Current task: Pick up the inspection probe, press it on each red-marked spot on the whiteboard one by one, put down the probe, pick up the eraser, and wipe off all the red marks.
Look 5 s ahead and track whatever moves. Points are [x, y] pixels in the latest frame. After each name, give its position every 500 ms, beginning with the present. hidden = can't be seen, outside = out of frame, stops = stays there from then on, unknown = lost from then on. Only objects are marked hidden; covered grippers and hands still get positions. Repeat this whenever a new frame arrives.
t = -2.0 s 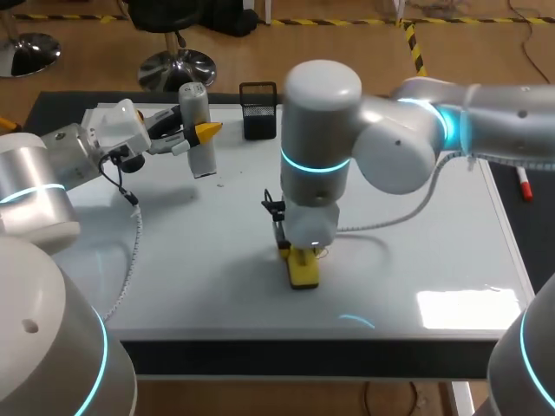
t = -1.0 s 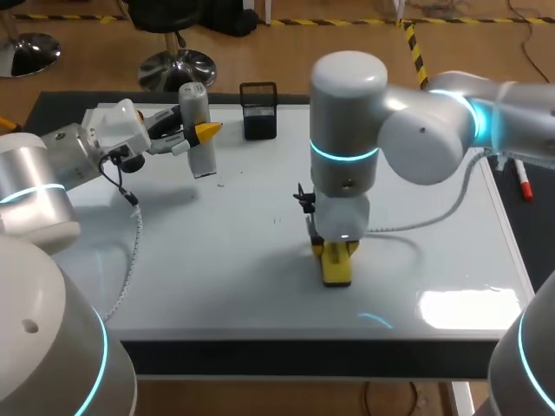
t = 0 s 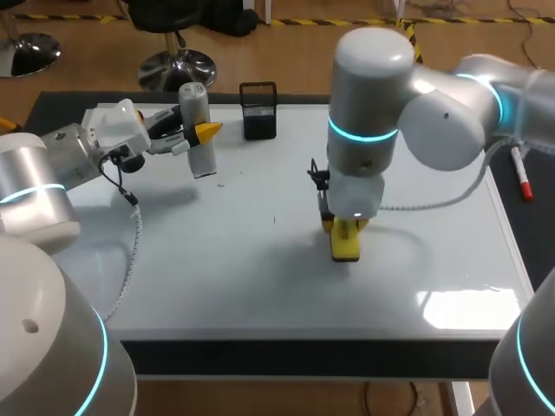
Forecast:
yellow whiteboard eraser: [344, 232] [352, 219] [365, 190] [362, 158] [343, 138] [335, 133] [329, 131] [325, 129] stops
robot's right gripper: [344, 229] [352, 215] [367, 189] [364, 153] [343, 133] [332, 121] [328, 123] [325, 125] [321, 122] [340, 99] [369, 86]

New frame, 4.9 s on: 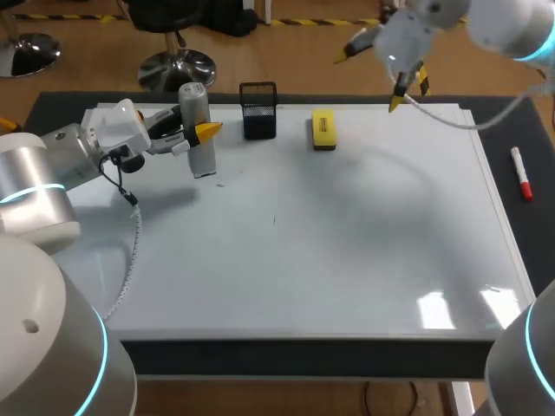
gray inspection probe: [198, 131] [198, 131] [198, 131] [200, 126] [209, 103] [217, 80] [230, 58] [248, 45] [259, 50] [260, 62] [260, 73]
robot's left gripper: [207, 113] [207, 113] [207, 113] [207, 113] [207, 113] [221, 79] [242, 39] [263, 31] [273, 38] [272, 50] [271, 58]
robot's right gripper: [362, 88] [402, 86] [439, 99] [443, 103] stops

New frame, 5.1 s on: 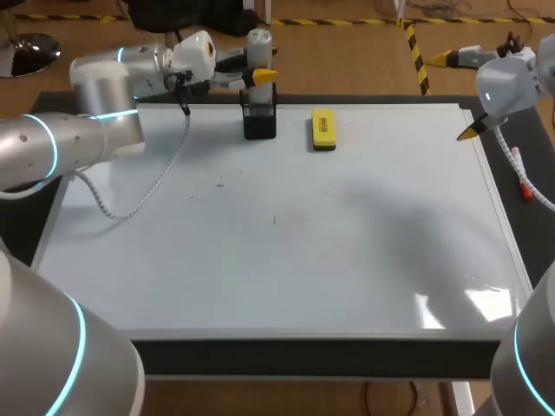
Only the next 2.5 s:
gray inspection probe: [259, 75] [258, 83] [258, 88] [260, 91] stops
robot's left gripper: [271, 60] [269, 67] [269, 72] [271, 74] [270, 69] [252, 62]

